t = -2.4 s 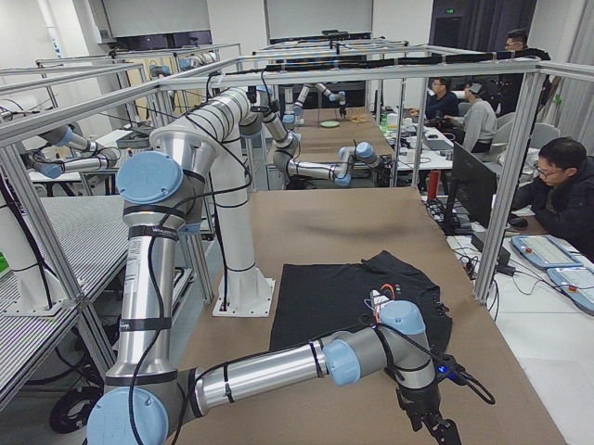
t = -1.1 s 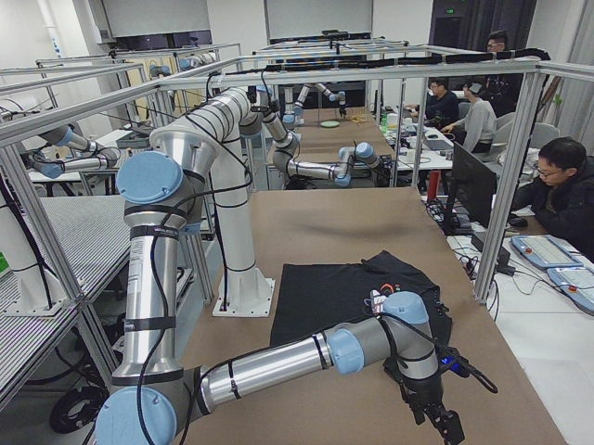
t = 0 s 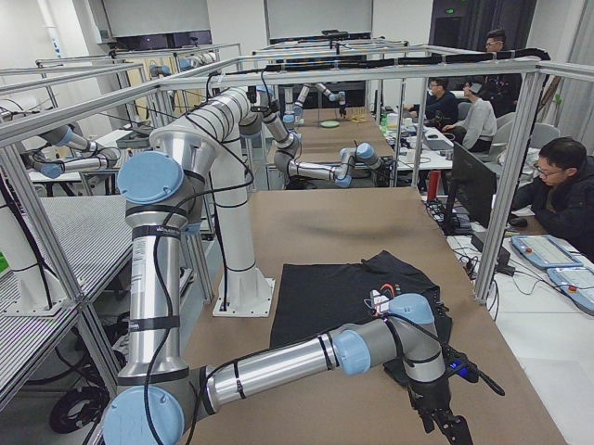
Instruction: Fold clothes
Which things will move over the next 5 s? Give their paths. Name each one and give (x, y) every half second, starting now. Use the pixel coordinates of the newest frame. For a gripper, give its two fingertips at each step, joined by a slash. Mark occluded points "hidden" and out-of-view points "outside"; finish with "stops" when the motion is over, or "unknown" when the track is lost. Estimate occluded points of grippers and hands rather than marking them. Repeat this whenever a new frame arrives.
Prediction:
left gripper: (384, 193)/(390, 191) (393, 208)/(397, 207) (401, 224)/(405, 222) (405, 231)/(408, 229) stops
right gripper: (457, 443)/(470, 443) (452, 424)/(463, 422) (447, 403)/(456, 400) (437, 395)/(445, 392) (424, 396)/(432, 392) (414, 396)/(422, 393) (412, 394)/(419, 390) (405, 393)/(411, 390) (398, 387)/(404, 384) (394, 369)/(398, 367) (390, 351)/(393, 350)

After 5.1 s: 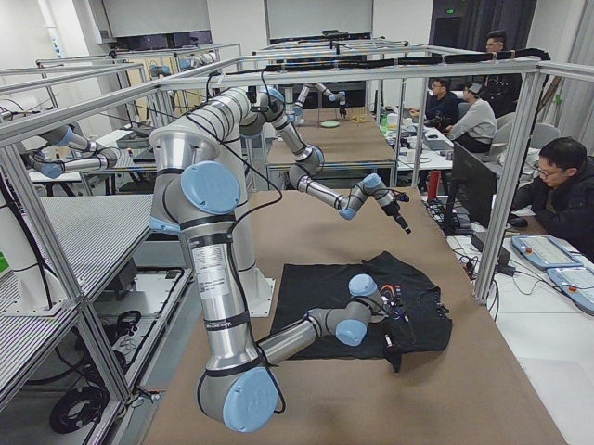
left gripper: (408, 234)/(411, 232) (407, 234)/(410, 232) (407, 235)/(410, 233) (407, 236)/(410, 234) (406, 238)/(409, 236) (401, 245)/(403, 242) (395, 251)/(398, 249) (390, 255)/(393, 253) stops
right gripper: (389, 347)/(392, 346) (381, 325)/(384, 324) (384, 322)/(387, 321) (386, 319)/(390, 318) (389, 317)/(393, 315) (390, 316)/(395, 314) stops

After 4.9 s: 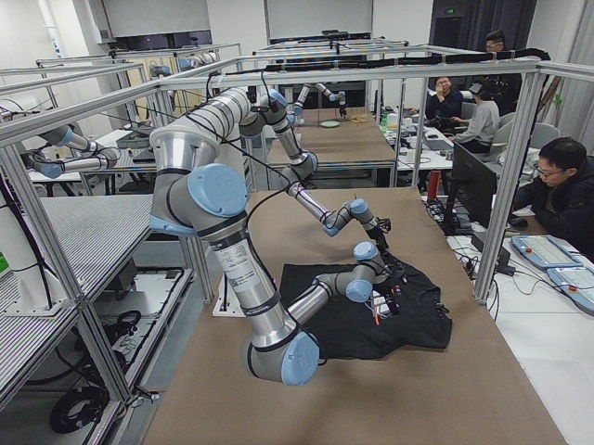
left gripper: (387, 257)/(390, 255) (387, 254)/(390, 253) (388, 251)/(390, 250) (392, 257)/(393, 257) (396, 267)/(398, 266) (396, 270)/(400, 268) (383, 254)/(386, 252) (366, 244)/(370, 242) (354, 242)/(358, 241) (342, 244)/(346, 242) (330, 246)/(334, 244)
right gripper: (393, 315)/(398, 312) (392, 316)/(397, 313) (391, 317)/(397, 314) (389, 318)/(395, 315) (387, 320)/(394, 317) (387, 320)/(394, 317) (372, 318)/(378, 316) (353, 325)/(360, 323) (336, 331)/(342, 329) (316, 337)/(322, 334) (297, 342)/(302, 339)

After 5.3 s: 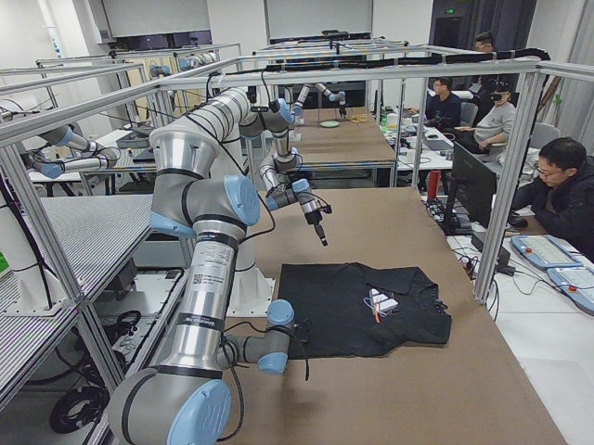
left gripper: (324, 247)/(328, 245) (324, 247)/(328, 245) (325, 247)/(328, 245) (323, 248)/(327, 246) (315, 252)/(319, 250) (303, 257)/(306, 255) (290, 263)/(294, 260) (285, 265)/(288, 263) (285, 264)/(288, 263) (284, 259)/(286, 257) (283, 253)/(285, 252)
right gripper: (287, 345)/(292, 341) (282, 348)/(288, 345) (278, 352)/(283, 348) (275, 354)/(280, 351) (275, 355)/(280, 352) (275, 355)/(280, 352) (276, 355)/(280, 353) (276, 355)/(279, 353) (276, 354)/(278, 352) (275, 346)/(278, 345) (275, 338)/(278, 337)

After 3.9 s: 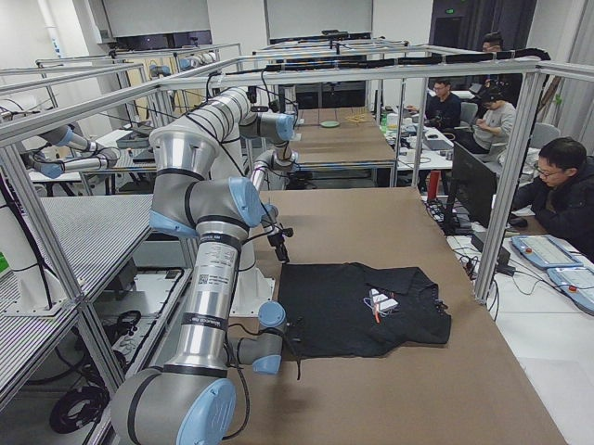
black t-shirt: (356, 311) (356, 309) (355, 308) (350, 305) (340, 301) (331, 303) (328, 306) (341, 309) (348, 309) (353, 308) (358, 308)
left gripper: (285, 265)/(288, 263) (284, 259)/(286, 258) (283, 254)/(285, 253) (280, 247)/(282, 246) (275, 240)/(276, 239) (274, 234)/(276, 234) (279, 230)/(281, 230) (299, 232)/(301, 231) (321, 236)/(323, 235) (343, 241)/(345, 240) (361, 245)/(363, 244)
right gripper: (276, 355)/(278, 353) (275, 347)/(278, 345) (275, 339)/(278, 338) (272, 323)/(275, 322) (266, 300)/(269, 300) (268, 302)/(271, 302) (277, 304)/(281, 304) (309, 305)/(312, 305) (327, 305)/(331, 306) (344, 306)/(347, 306) (359, 307)/(362, 308)

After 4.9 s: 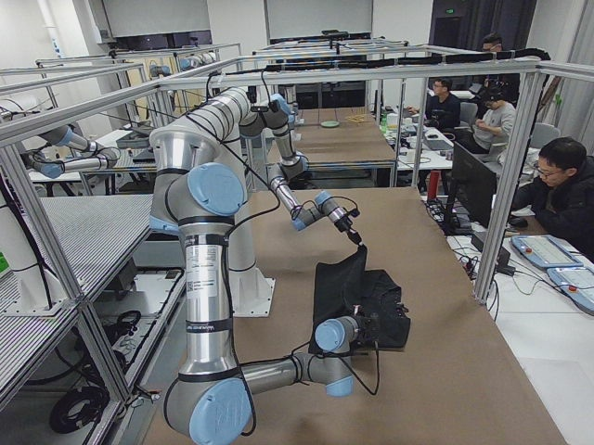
left gripper: (360, 245)/(362, 244) (367, 245)/(368, 244) (373, 245)/(375, 244) (376, 245)/(378, 244) (378, 246)/(380, 244) stops
right gripper: (356, 306)/(359, 307) (369, 309)/(372, 310) (381, 313)/(384, 314) (387, 306)/(390, 308) (382, 307)/(385, 309) (371, 313)/(376, 316) (357, 323)/(362, 325) (339, 335)/(344, 337) (330, 341)/(335, 343) (329, 343)/(332, 344) (321, 335)/(324, 336)

